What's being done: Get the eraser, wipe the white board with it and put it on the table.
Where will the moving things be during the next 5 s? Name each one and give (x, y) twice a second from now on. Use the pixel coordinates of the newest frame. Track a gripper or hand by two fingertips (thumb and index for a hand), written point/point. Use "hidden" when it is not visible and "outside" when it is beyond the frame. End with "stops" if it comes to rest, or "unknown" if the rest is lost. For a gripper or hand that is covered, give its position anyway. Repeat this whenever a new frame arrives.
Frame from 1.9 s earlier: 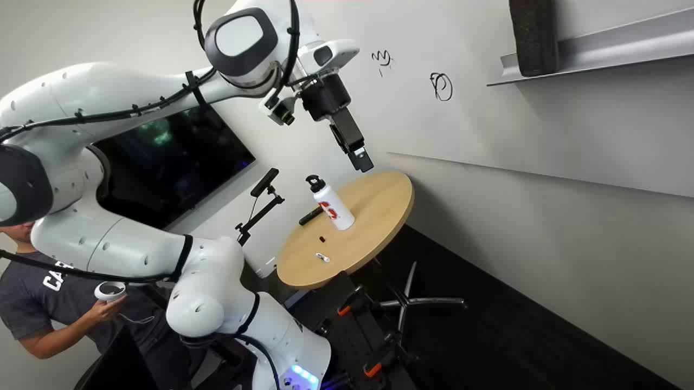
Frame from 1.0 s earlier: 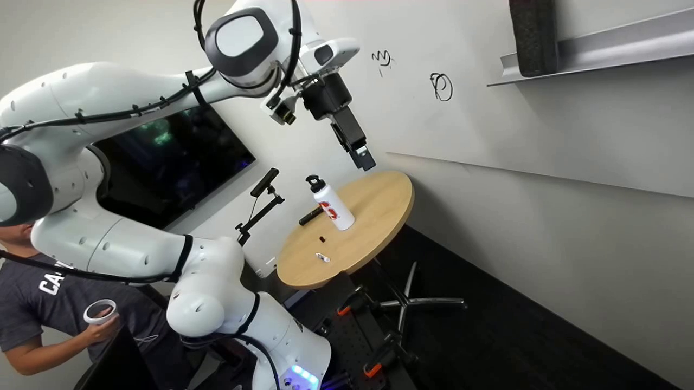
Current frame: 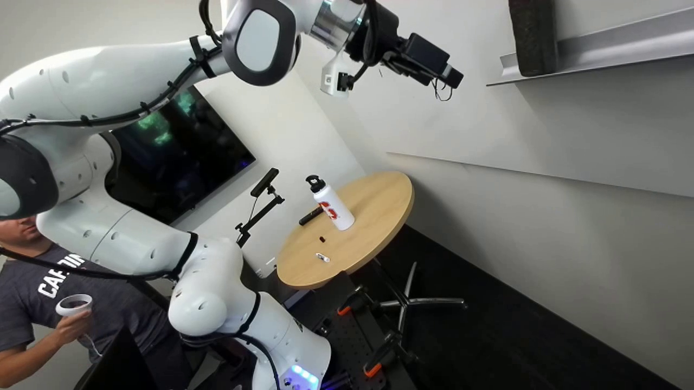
operator's hand holding controller: (78, 311)/(92, 313) (87, 319)/(99, 328) (77, 333)/(92, 341) (71, 319)/(84, 324) (71, 324)/(81, 333) (69, 340)/(85, 345) (79, 335)/(95, 340) (87, 335)/(101, 339) stops
gripper: (460, 80)/(432, 80) (468, 64)/(440, 63) (502, 48)/(468, 47) (504, 47)/(469, 48) (498, 20)/(465, 30) (511, 16)/(475, 29) (518, 28)/(479, 36) (520, 30)/(483, 38) (541, 28)/(500, 37) (551, 26)/(507, 38) (555, 29)/(509, 40)

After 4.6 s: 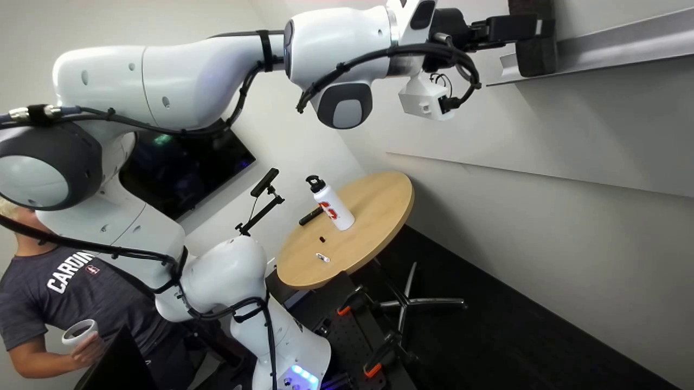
black whiteboard eraser: (532, 29) (534, 29) (536, 28) (538, 28) (527, 21) (495, 19) (474, 26) (469, 24) (421, 12) (386, 11) (380, 14)
operator's hand holding controller: (89, 336)/(102, 338) (92, 335)/(105, 336) (96, 334)/(108, 334) (91, 327)/(103, 328) (59, 297)/(70, 300) (40, 283)/(52, 282) (33, 290)/(46, 289) (37, 302)/(51, 301) (43, 284)/(58, 285) (96, 287)/(113, 291) (90, 307)/(106, 310)
gripper: (553, 27)/(508, 39) (554, 28)/(509, 39) (555, 23)/(510, 36) (559, 22)/(531, 30) (551, 10)/(524, 20) (507, 2)/(485, 18) (491, 15)/(472, 32) (489, 15)/(470, 33) outside/(424, 18) outside/(373, 23) outside/(377, 23)

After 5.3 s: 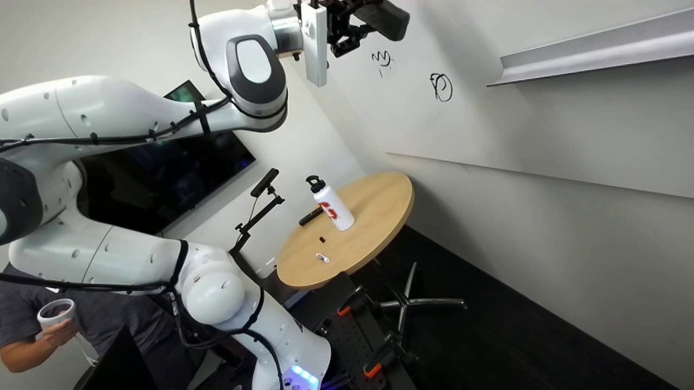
black whiteboard eraser: (381, 16) (356, 24) (334, 35) (331, 35) (340, 40) (353, 42) (364, 41) (372, 39) (375, 48) (377, 54) (379, 53)
operator's hand holding controller: (61, 322)/(75, 323) (65, 280)/(79, 279) (87, 271)/(102, 270) (75, 290)/(90, 288) (96, 301)/(109, 301) (112, 304)/(124, 307) (121, 304)/(134, 307) (130, 303)/(143, 304) (136, 306)/(149, 306) (130, 311)/(143, 312) (116, 316)/(130, 318)
gripper: outside/(377, 23) (353, 8)/(352, 32) (328, 22)/(332, 43) (327, 27)/(333, 47) (332, 29)/(338, 49) (348, 35)/(354, 53) (359, 35)/(366, 53) (366, 30)/(373, 47) (368, 39)/(375, 56) (374, 59)/(379, 75) (376, 65)/(380, 81)

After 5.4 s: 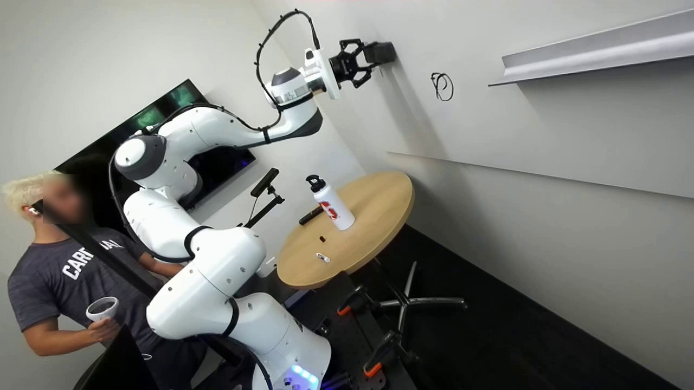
black whiteboard eraser: (381, 53) (382, 64) (384, 75) (386, 85) (377, 96) (360, 114) (359, 132) (362, 172) (363, 190) (364, 195) (368, 204)
operator's hand holding controller: (105, 320)/(119, 323) (117, 320)/(131, 322) (129, 320)/(143, 322) (105, 310)/(120, 313) (78, 303)/(94, 310) (69, 283)/(83, 289) (95, 286)/(108, 291) (105, 295)/(118, 300) (102, 314)/(113, 320) (101, 333)/(111, 341) (101, 335)/(111, 342)
gripper: (375, 45)/(380, 62) (375, 22)/(380, 41) (380, 53)/(382, 70) (384, 85)/(384, 100) (375, 79)/(375, 96) (359, 112)/(355, 127) (357, 119)/(353, 133) (364, 174)/(356, 184) (365, 183)/(357, 193) (365, 192)/(357, 200) (370, 199)/(362, 208)

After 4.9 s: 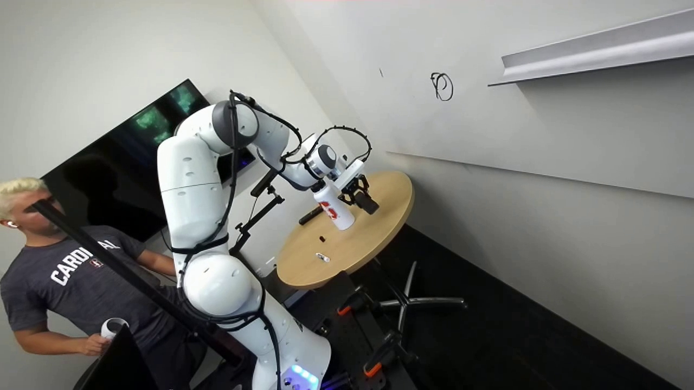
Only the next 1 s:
operator's hand holding controller: (104, 336)/(114, 342) (81, 333)/(88, 343) (24, 337)/(26, 348)

